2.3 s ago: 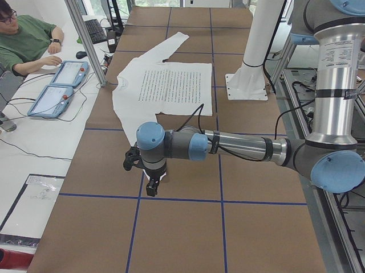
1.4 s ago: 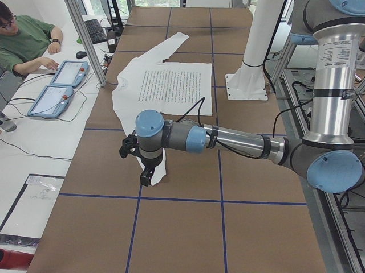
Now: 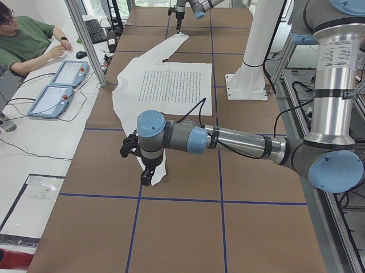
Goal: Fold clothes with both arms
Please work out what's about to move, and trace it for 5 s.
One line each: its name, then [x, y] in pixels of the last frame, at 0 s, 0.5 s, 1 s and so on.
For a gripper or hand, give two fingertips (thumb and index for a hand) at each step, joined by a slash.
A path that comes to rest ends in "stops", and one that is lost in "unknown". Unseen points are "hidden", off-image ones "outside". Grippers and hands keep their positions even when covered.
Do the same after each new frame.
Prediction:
hand on the right: [62, 46]/[68, 50] [61, 45]/[66, 49] [60, 44]/[65, 48] [60, 44]/[65, 48] [60, 45]/[65, 48] [59, 45]/[65, 48] [59, 45]/[64, 49] [59, 45]/[64, 49] [59, 44]/[64, 49] [58, 44]/[62, 48] [57, 44]/[60, 48]
robot's right gripper: [177, 33]/[178, 30] [178, 34]/[179, 31] [178, 34]/[179, 32] [178, 33]/[178, 32] [172, 27]/[172, 27] [161, 22]/[161, 21] [147, 26]/[147, 26] [139, 50]/[139, 50] [138, 72]/[139, 72] [138, 76]/[138, 76] [136, 78]/[138, 75]

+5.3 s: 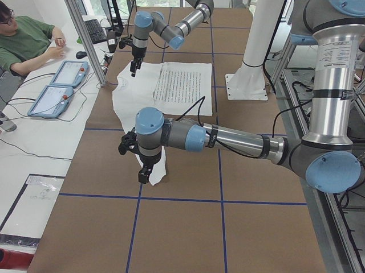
robot's left gripper: [146, 181]/[155, 162] [124, 169]/[137, 153] [127, 166]/[139, 152] [152, 176]/[160, 161] [162, 181]/[168, 166] [163, 179]/[167, 165] [161, 178]/[165, 165] [163, 175]/[164, 170] [163, 165]/[163, 164] [146, 133]/[147, 132] [133, 86]/[133, 86]
robot's right gripper: [133, 76]/[138, 69] [133, 55]/[136, 48] [140, 35]/[140, 29] [153, 19]/[152, 14] [160, 15]/[158, 10] stops

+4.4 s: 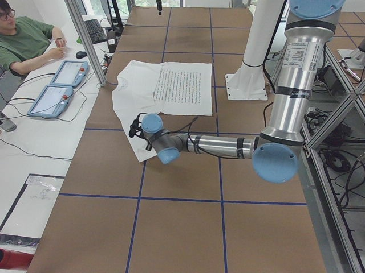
white long-sleeve printed shirt: [156, 96] [157, 92] [158, 89] [160, 86] stops
robot's left gripper: [153, 144]/[153, 144] [135, 98]/[135, 98] [135, 61]/[135, 61] [145, 47]/[146, 47] [161, 51]/[161, 51] [171, 56]/[173, 49] [164, 64]/[168, 53] [148, 79]/[155, 68] [131, 97]/[141, 88] [127, 103]/[138, 93] [127, 103]/[138, 94]
robot's right gripper: [160, 15]/[158, 9] [160, 15]/[159, 10] [160, 15]/[159, 10] [161, 15]/[159, 10] [160, 15]/[159, 10] [160, 15]/[159, 10] [157, 25]/[157, 19] [156, 42]/[157, 36] [151, 61]/[153, 53] [151, 76]/[154, 66] [154, 82]/[156, 72]

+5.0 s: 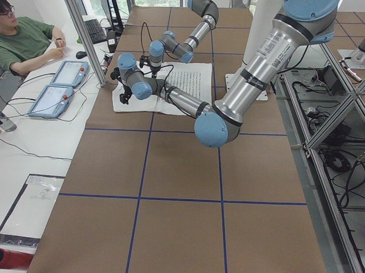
hand on the left: [61, 48]/[66, 51] [61, 48]/[66, 51] [61, 48]/[66, 51] [61, 48]/[66, 51] [61, 48]/[66, 51] [61, 48]/[66, 51] [61, 48]/[66, 51] [61, 48]/[66, 51] [61, 48]/[65, 51] [60, 48]/[64, 52] [41, 40]/[45, 42]
robot's right gripper: [154, 82]/[156, 72] [153, 83]/[154, 74] [154, 85]/[155, 80] [155, 85]/[156, 79] [156, 84]/[157, 78] [157, 82]/[158, 77] [158, 81]/[158, 77] [158, 81]/[158, 78] [158, 81]/[159, 78] [159, 80]/[159, 79] [157, 73]/[157, 73]

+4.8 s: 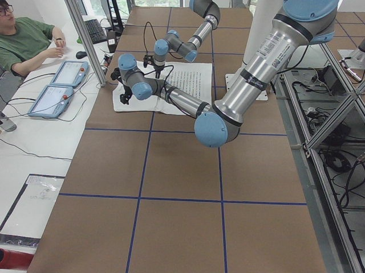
hand on the left: [59, 48]/[64, 52] [18, 31]/[22, 29] [5, 20]/[9, 16] [20, 27]/[24, 25] [45, 47]/[48, 49] [50, 51]/[54, 53] stops
hand on the right: [56, 44]/[60, 48] [56, 45]/[60, 49] [56, 45]/[60, 50] [52, 44]/[55, 50] [45, 42]/[48, 48] stops
robot's left gripper: [128, 104]/[138, 94] [128, 104]/[139, 94] [128, 103]/[139, 94] [128, 102]/[139, 93] [129, 102]/[139, 92] [148, 104]/[156, 92] [178, 106]/[183, 93] [200, 113]/[202, 101] [208, 116]/[208, 106] [209, 117]/[210, 108] [209, 117]/[210, 109]
robot's right gripper: [157, 77]/[157, 77] [157, 67]/[157, 67] [158, 60]/[158, 60] [157, 59]/[157, 57] [157, 61]/[158, 54] [174, 52]/[175, 46] [194, 52]/[195, 47] [202, 55]/[203, 50] stops

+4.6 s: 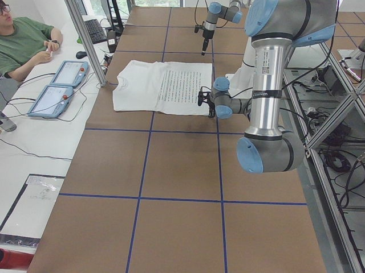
robot's left gripper: [209, 117]/[210, 108] [209, 116]/[210, 109] [209, 112]/[209, 111] [209, 106]/[209, 106] [208, 103]/[208, 103] [208, 101]/[208, 101] stops
robot's right gripper: [202, 55]/[203, 51] [202, 55]/[203, 51] [203, 55]/[204, 51] [205, 56]/[208, 52] [206, 58]/[211, 55] [207, 60]/[212, 58] [208, 63]/[213, 60] [208, 64]/[212, 61] stops

